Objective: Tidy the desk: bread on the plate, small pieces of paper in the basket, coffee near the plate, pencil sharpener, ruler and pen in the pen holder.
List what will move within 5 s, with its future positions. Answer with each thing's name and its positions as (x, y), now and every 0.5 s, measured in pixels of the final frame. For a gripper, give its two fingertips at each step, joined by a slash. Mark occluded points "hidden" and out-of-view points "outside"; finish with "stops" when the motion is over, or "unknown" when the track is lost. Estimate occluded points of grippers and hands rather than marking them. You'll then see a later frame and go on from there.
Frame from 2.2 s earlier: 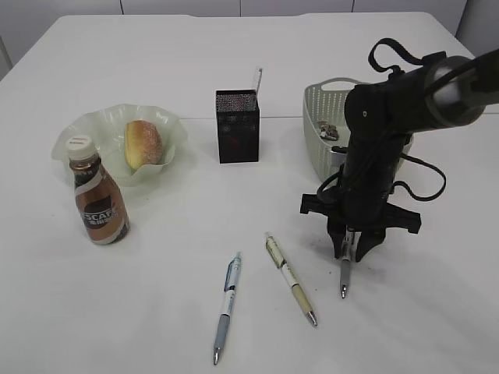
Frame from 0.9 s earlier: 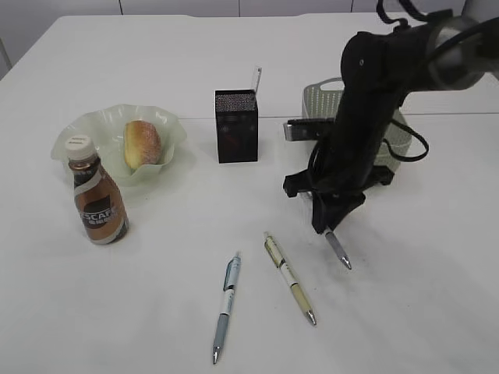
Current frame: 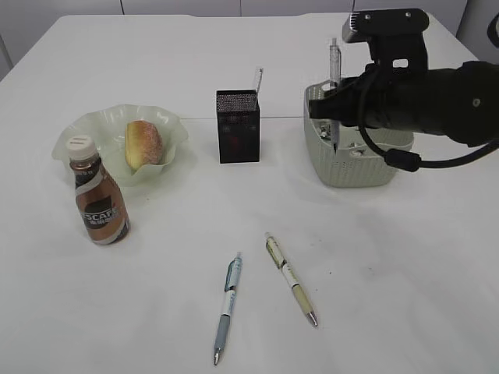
grey and white pen: (335, 95) (308, 33) (255, 36) (240, 60) (235, 76) (233, 92) (230, 108) (228, 116) stops
robot's left gripper: outside outside outside outside outside outside outside outside outside outside (200, 38)/(227, 39)
robot's right gripper: (327, 104)/(331, 104) (300, 37)/(304, 36) (248, 44)/(252, 44) (235, 59)/(238, 58) (230, 72)/(238, 70) (228, 68)/(244, 65) (198, 47)/(215, 47) (213, 104)/(227, 107) (237, 75)/(249, 81) (251, 14)/(261, 24) (325, 4)/(333, 7)

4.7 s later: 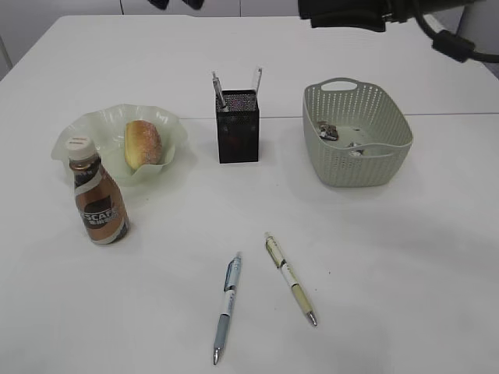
robot's left gripper: outside (214, 83)/(239, 85) (222, 212)/(244, 216) (229, 274)/(249, 280) (214, 280)/(233, 286) (216, 284)/(235, 290) (216, 294)/(234, 300) (219, 301)/(238, 306) (222, 300)/(240, 305) (229, 298)/(248, 303) (232, 296)/(251, 300)
robot's right gripper: (300, 5)/(309, 14) (326, 4)/(334, 5) (325, 26)/(333, 27) (327, 24)/(336, 25) (327, 24)/(336, 25) (335, 20)/(346, 21) (334, 40)/(346, 41) stops

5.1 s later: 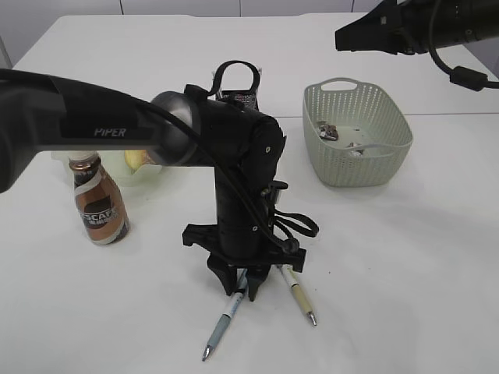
blue and white pen: (231, 309) (232, 309) (232, 309) (232, 309) (232, 309) (233, 309) (233, 305) (233, 300) (237, 271) (239, 242) (222, 170)
robot's left gripper: (234, 294)/(253, 298) (238, 291)/(256, 295) (239, 291)/(257, 295) (243, 291)/(261, 295) (244, 292)/(262, 296) (246, 293)/(261, 296) (251, 293)/(258, 295) (248, 283)/(256, 285) (252, 248)/(259, 250) (262, 217)/(270, 219) (245, 149)/(253, 151)

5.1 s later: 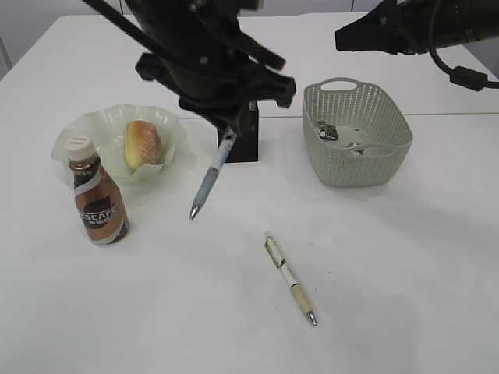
blue and white pen: (219, 159) (197, 19) hidden (238, 5) (236, 21) (233, 39) (237, 55) (240, 72) (241, 90) (241, 108) (242, 116)
robot's left gripper: (244, 130)/(252, 132) outside outside outside outside (246, 18)/(252, 18) (250, 38)/(256, 38) (251, 49)/(257, 50) (248, 53)/(259, 54) (241, 57)/(264, 58) (241, 59)/(263, 60)
robot's right gripper: (335, 40)/(347, 41) (335, 40)/(347, 41) (335, 40)/(347, 41) (335, 40)/(347, 41) (339, 38)/(351, 39) (346, 35)/(359, 35) (347, 34)/(361, 34) (348, 34)/(362, 34) (348, 34)/(362, 34) (344, 36)/(358, 36) (349, 33)/(364, 33)

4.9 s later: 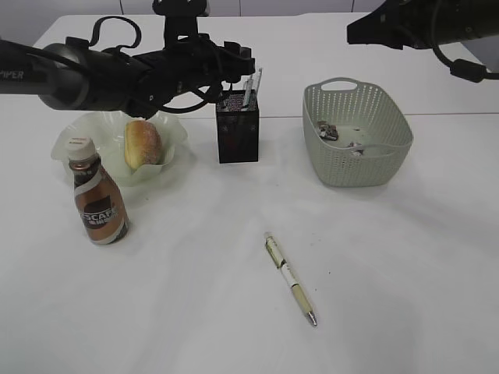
robot's left gripper: (241, 59)/(263, 60) (239, 51)/(262, 52) (240, 45)/(263, 48) (241, 42)/(264, 47) (236, 28)/(260, 35) (232, 35)/(256, 42) (234, 42)/(258, 47) (237, 46)/(262, 51) (245, 63)/(269, 68) (240, 41)/(264, 45) (238, 46)/(262, 49)
robot's right gripper: (348, 34)/(362, 34) (349, 32)/(367, 34) (342, 43)/(366, 26) (369, 64)/(387, 26) (425, 68)/(443, 28) (447, 80)/(463, 38) (445, 82)/(461, 38) (436, 88)/(451, 43) (442, 131)/(451, 87) (429, 149)/(442, 105) (399, 186)/(423, 148)

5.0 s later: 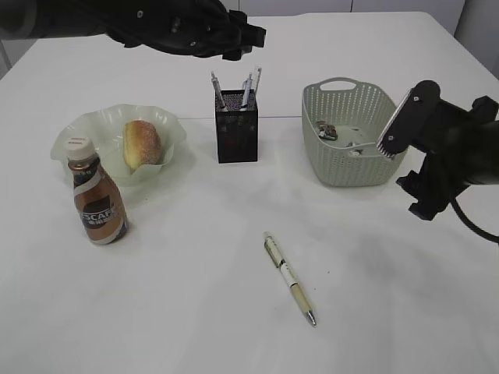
robot's left gripper: (239, 46)/(263, 49) (226, 34)/(251, 34) (197, 26)/(224, 26) (153, 44)/(182, 45) (121, 48)/(152, 50) (125, 22)/(155, 21) outside outside outside stops
robot's right gripper: (400, 185)/(423, 145) (403, 218)/(434, 182) (391, 231)/(428, 200) (390, 253)/(433, 227) (344, 237)/(390, 220) (317, 246)/(366, 237) (314, 247)/(362, 239) (304, 244)/(352, 236) (288, 242)/(332, 233) (268, 225)/(310, 216) (264, 256)/(304, 238)

